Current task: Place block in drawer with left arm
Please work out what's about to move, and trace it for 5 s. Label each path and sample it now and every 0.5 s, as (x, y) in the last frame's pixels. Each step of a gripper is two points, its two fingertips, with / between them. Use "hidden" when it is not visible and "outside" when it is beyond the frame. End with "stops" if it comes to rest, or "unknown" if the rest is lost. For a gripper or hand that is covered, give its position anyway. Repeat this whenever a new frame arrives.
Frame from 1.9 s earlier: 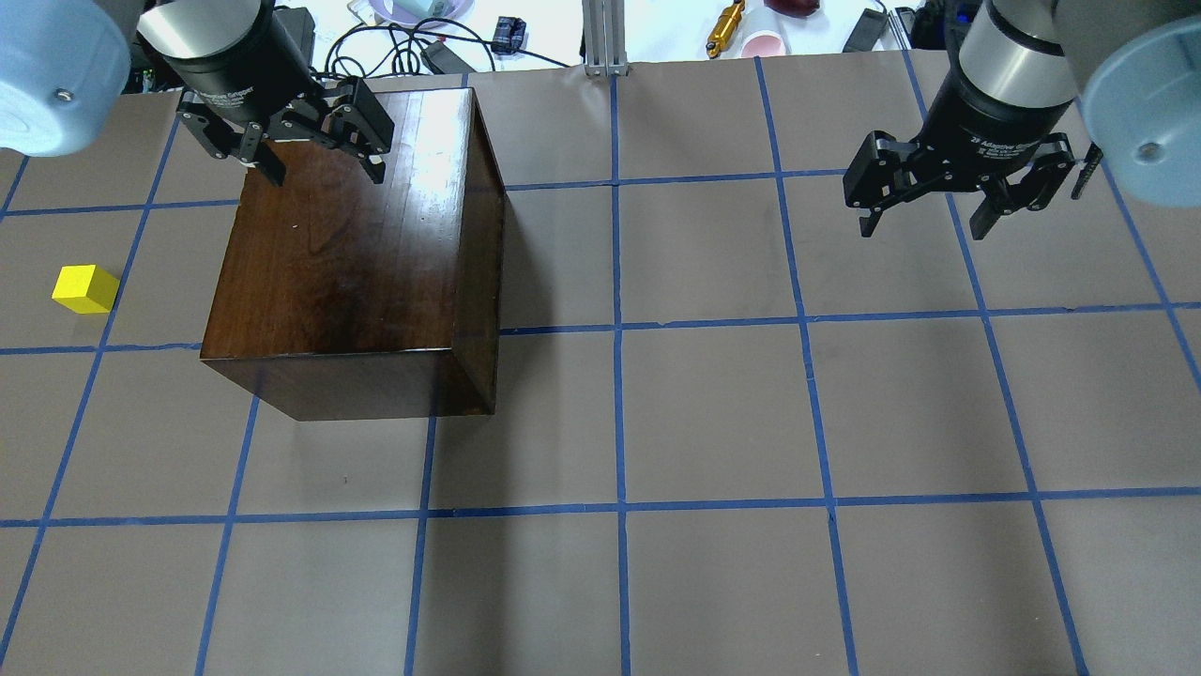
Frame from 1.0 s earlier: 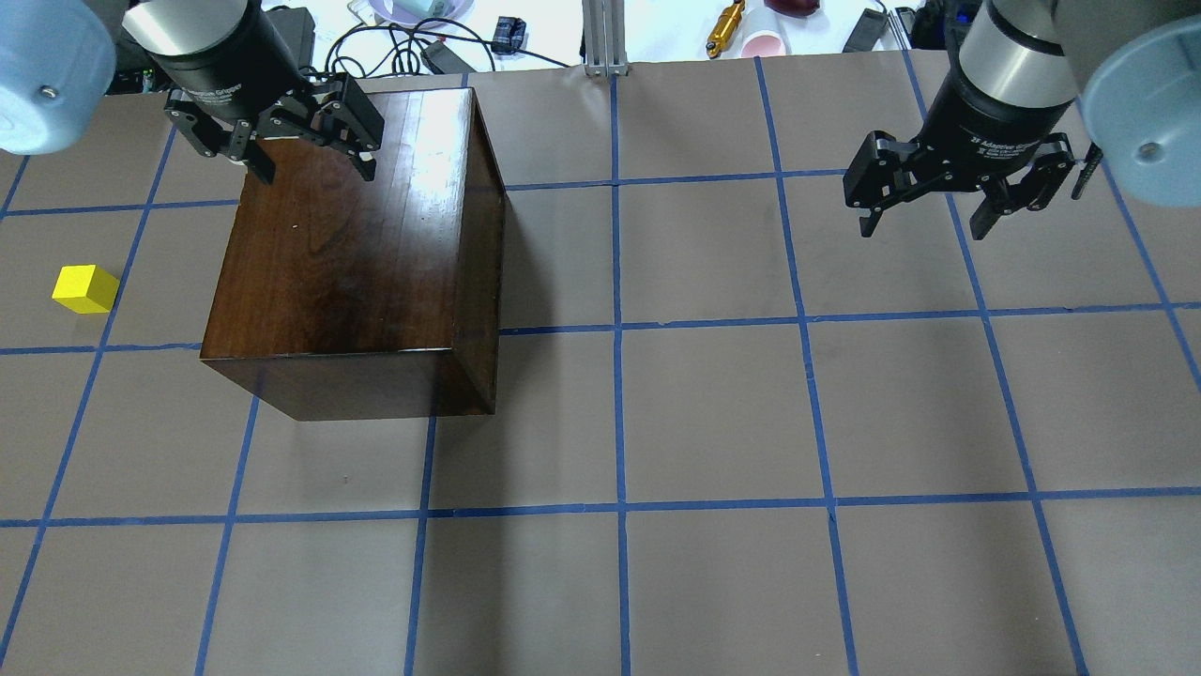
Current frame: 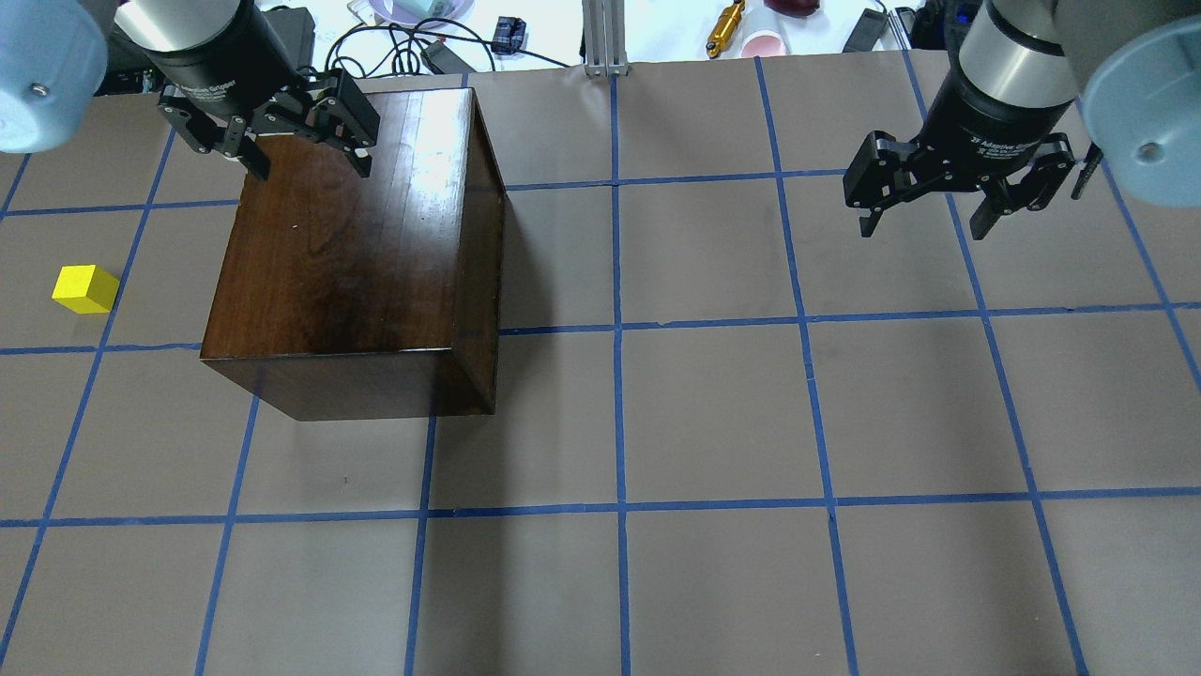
robot's left gripper: (272, 172)/(365, 168) (251, 170)/(344, 164) (202, 180)/(288, 176) (116, 203)/(192, 204) (107, 222)/(172, 220) (138, 234)/(193, 225) (168, 243)/(218, 231) (186, 244)/(233, 229) (198, 248)/(244, 232) (209, 260)/(254, 243) (214, 261)/(258, 245)

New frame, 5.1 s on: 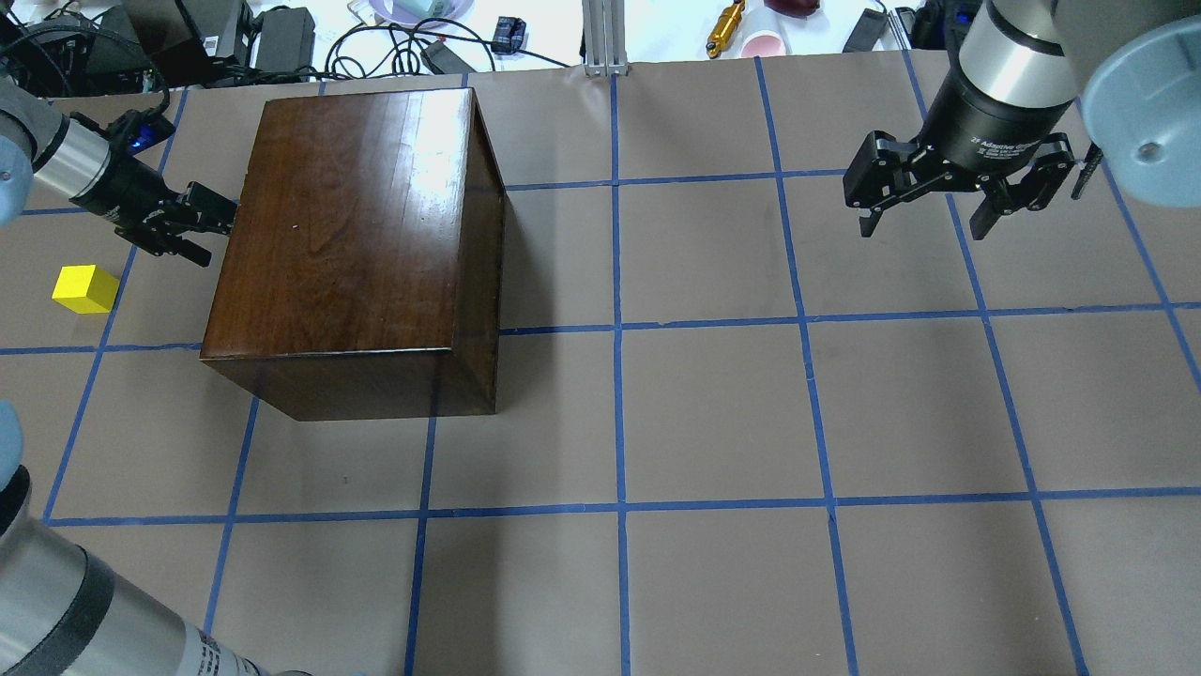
wooden drawer: hidden (282, 248) (275, 248) (263, 250) (252, 251) (243, 252) (237, 252) (229, 253) (221, 254) (216, 254) (210, 255)
robot's left gripper: (214, 261)/(258, 244) (209, 258)/(254, 243) (204, 258)/(249, 243) (187, 260)/(232, 244) (177, 261)/(222, 245) (166, 263)/(213, 248) (161, 263)/(208, 249) (149, 265)/(196, 250) (138, 266)/(188, 252) (130, 268)/(180, 253) (117, 270)/(170, 257)

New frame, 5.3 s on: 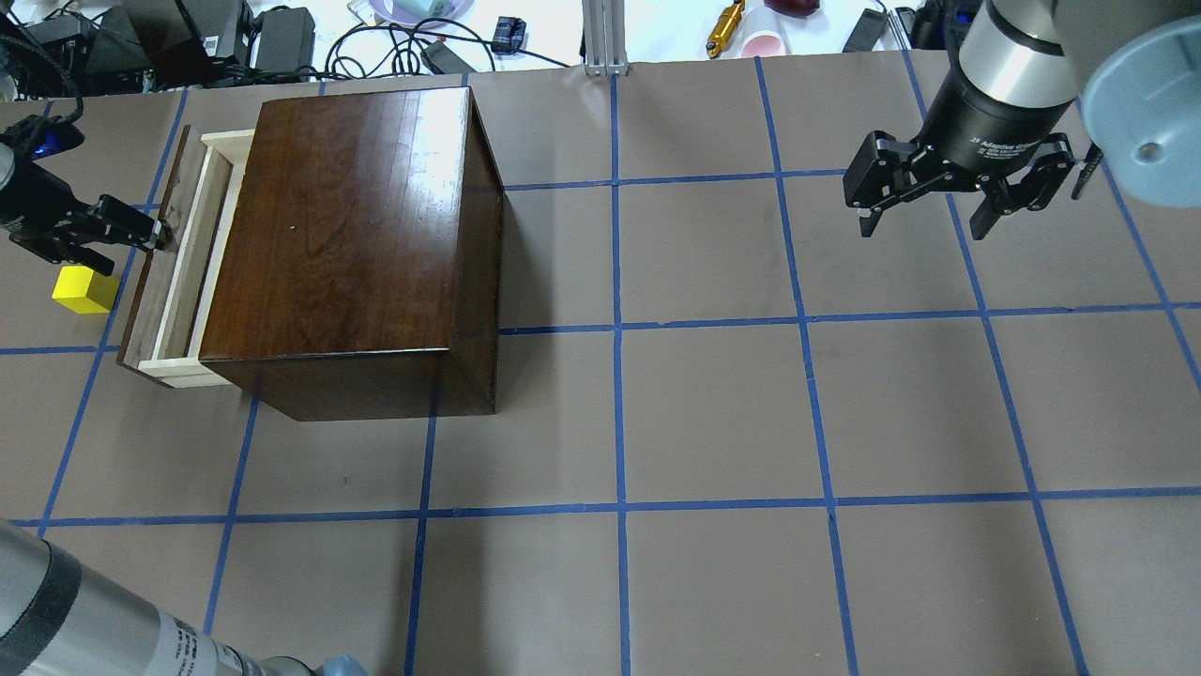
robot's left gripper: (115, 270)/(167, 257) (110, 272)/(163, 260) (105, 272)/(160, 259) (105, 271)/(159, 259) (99, 271)/(154, 260) (94, 269)/(151, 258) (80, 257)/(138, 246) (51, 239)/(112, 230) (31, 239)/(93, 234) (22, 254)/(80, 255) (36, 276)/(90, 278)

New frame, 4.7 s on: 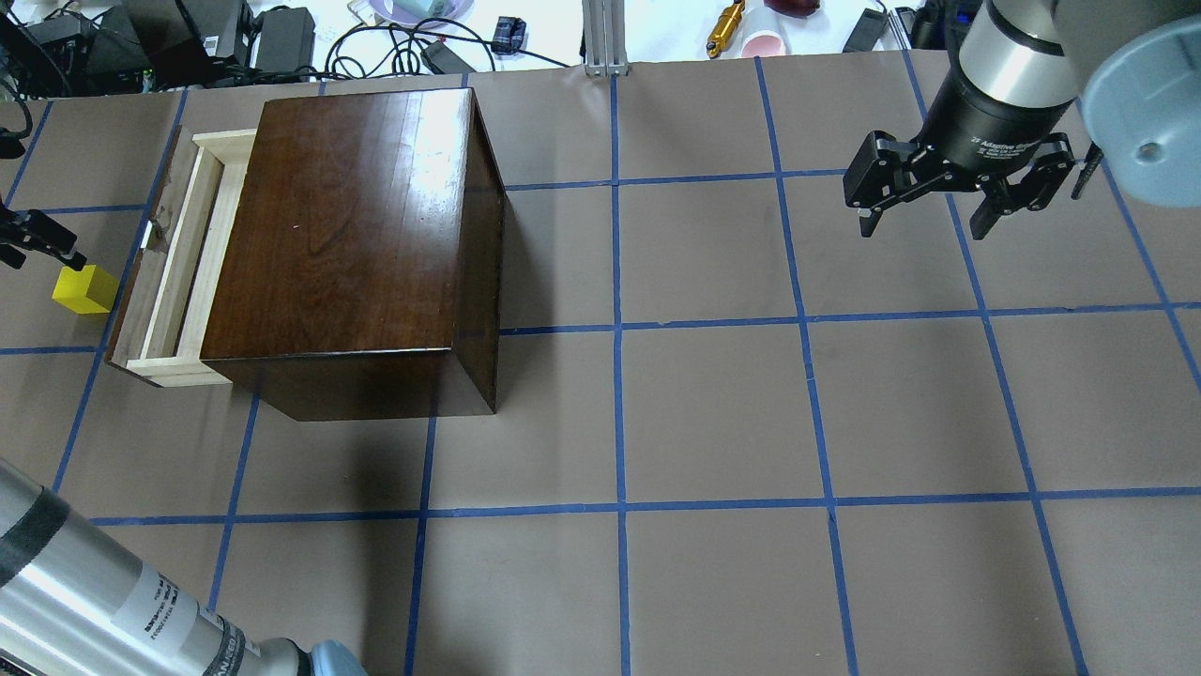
yellow block: (84, 289) (84, 289) (84, 289) (84, 289) (70, 281) (43, 265) (25, 252) (88, 217) (157, 202) (186, 224) (197, 237)
robot's left gripper: (24, 262)/(80, 264) (43, 281)/(95, 283) (55, 292)/(106, 293) (67, 296)/(104, 297) (58, 289)/(89, 289) (20, 268)/(52, 269) (13, 251)/(49, 250) (63, 226)/(104, 222) (138, 211)/(180, 204) (172, 232)/(211, 225) (190, 247)/(227, 240)

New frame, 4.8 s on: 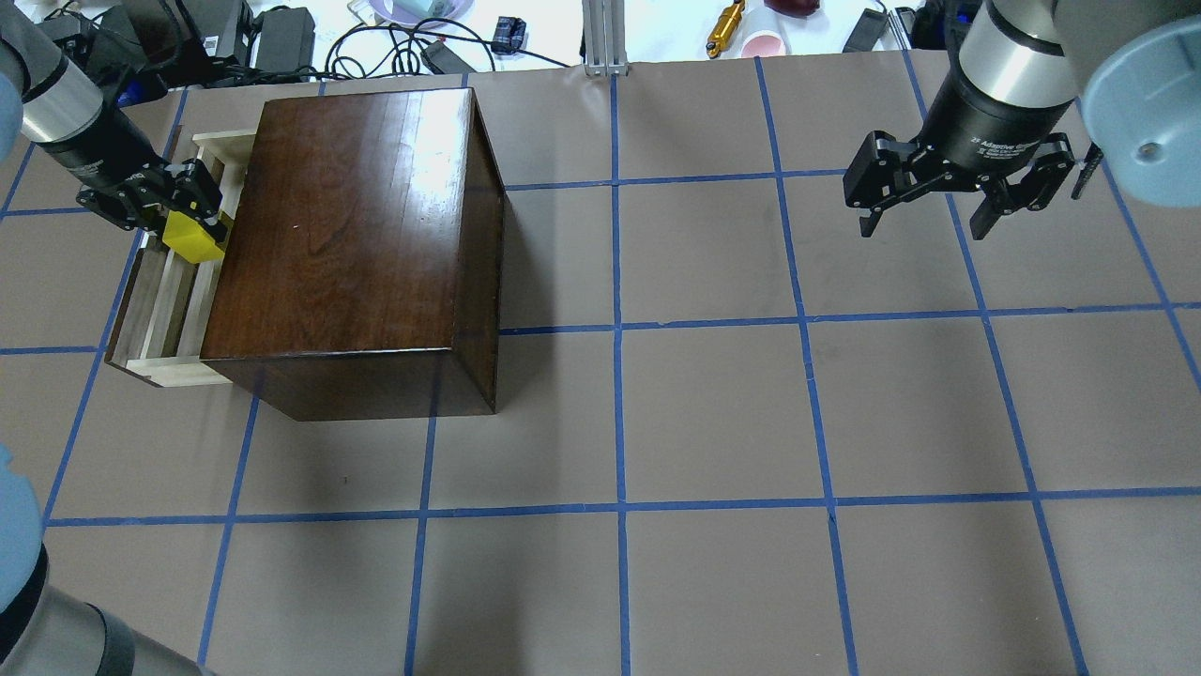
robot's left gripper: (184, 243)/(222, 236) (194, 250)/(231, 244) (179, 245)/(235, 235) (155, 230)/(223, 219) (134, 220)/(208, 209) (88, 218)/(175, 206) (64, 225)/(160, 216) (148, 210)/(245, 202) (238, 212)/(335, 202) (269, 199)/(364, 190) (270, 196)/(364, 187)

